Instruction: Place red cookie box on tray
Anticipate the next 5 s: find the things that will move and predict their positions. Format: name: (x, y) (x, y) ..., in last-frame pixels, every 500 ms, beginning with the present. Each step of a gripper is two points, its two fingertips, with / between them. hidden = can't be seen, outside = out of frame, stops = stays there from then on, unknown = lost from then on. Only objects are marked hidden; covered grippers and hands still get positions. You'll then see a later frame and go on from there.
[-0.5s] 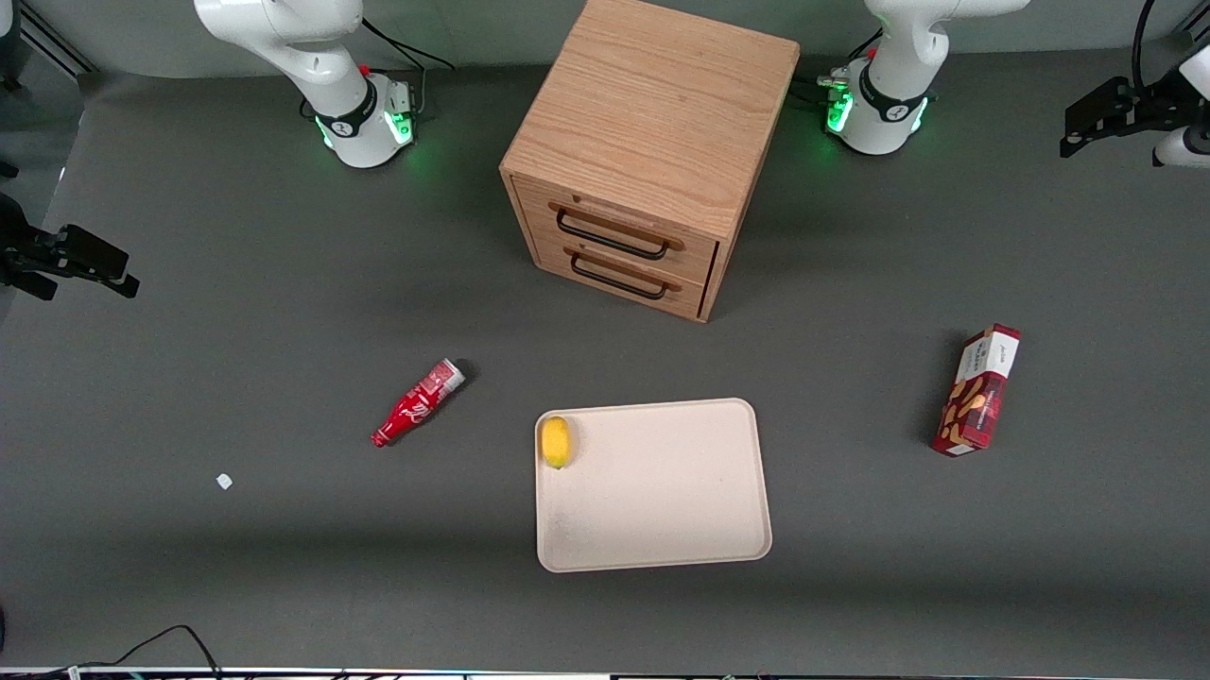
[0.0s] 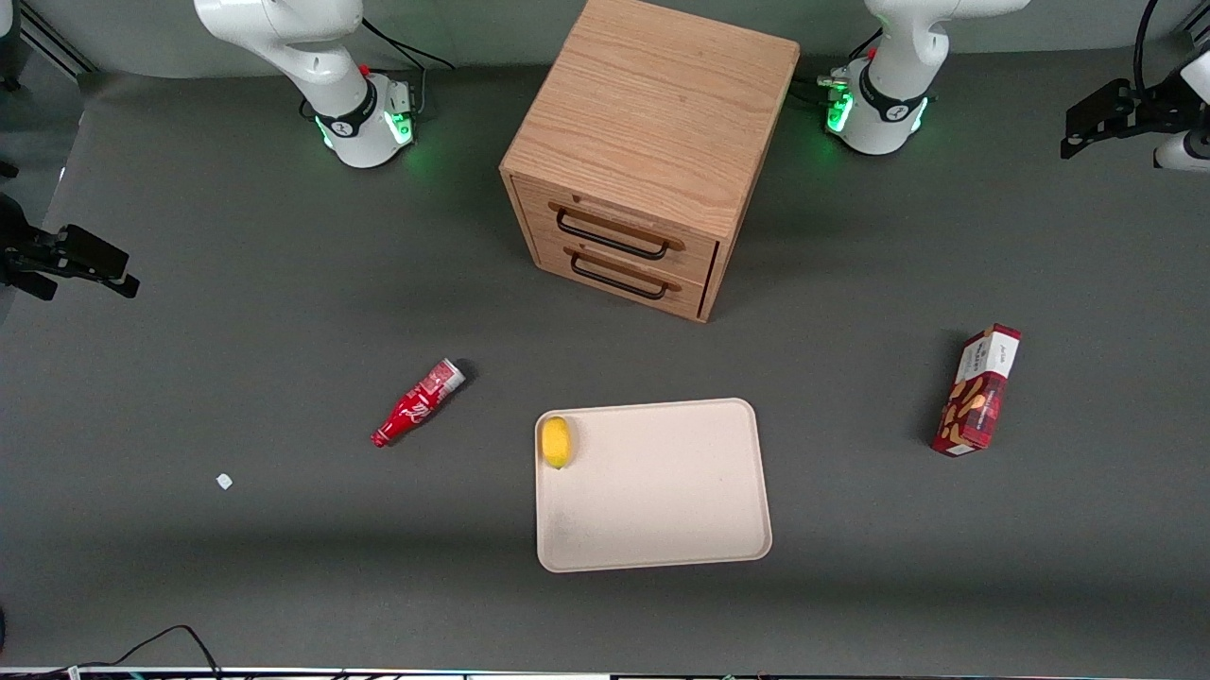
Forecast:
red cookie box: (977, 389) (977, 389) (977, 389) (977, 389) (977, 389) (977, 389) (977, 389) (974, 389) (1020, 384) (933, 390) (847, 396)
gripper: (1064, 153)/(1150, 161) (1066, 152)/(1154, 160) (1108, 191)/(1202, 205) (1073, 281)/(1147, 309) (994, 337)/(1047, 367) (966, 363)/(1015, 392) (958, 374)/(988, 391) (969, 381)/(980, 387) (1016, 374)/(1028, 380) (1036, 310)/(1051, 314) (849, 318)/(864, 318)

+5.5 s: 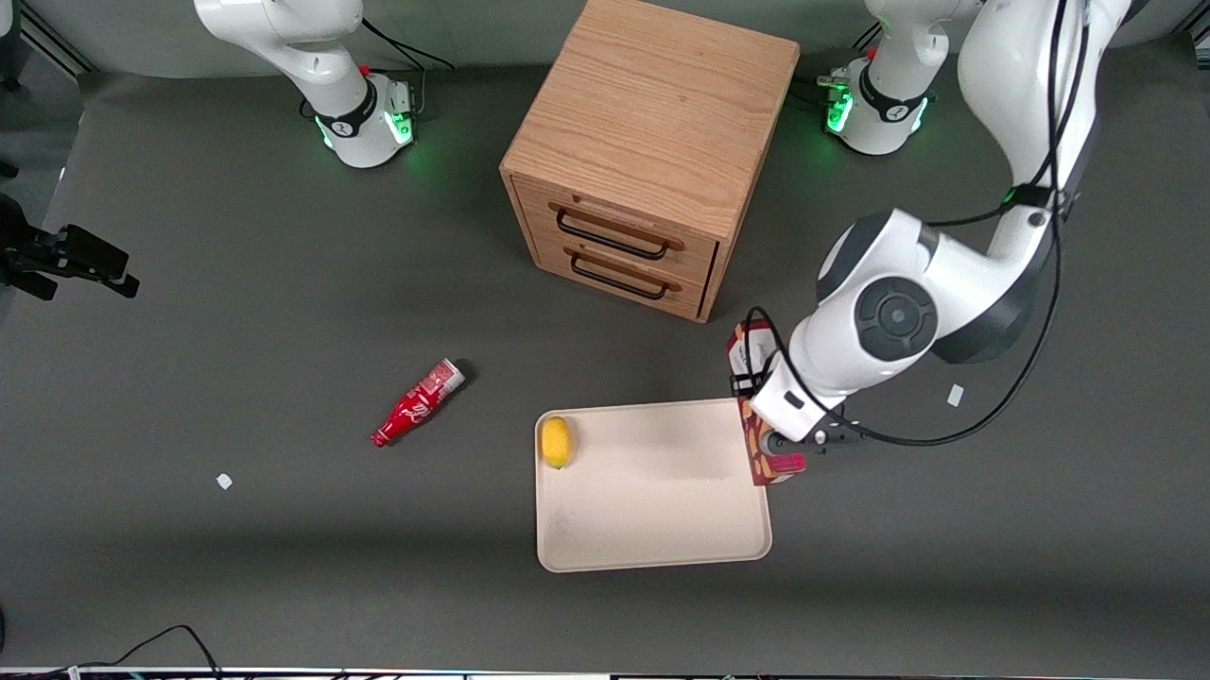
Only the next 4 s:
red cookie box: (764, 402) (755, 422) (747, 442) (739, 461) stops
gripper: (753, 395)/(766, 394) (739, 436)/(751, 435) (734, 450)/(745, 450) (723, 453)/(754, 451) (723, 454)/(777, 449) (793, 389)/(858, 378) (998, 262)/(1080, 262) (1031, 179)/(1112, 182) unknown

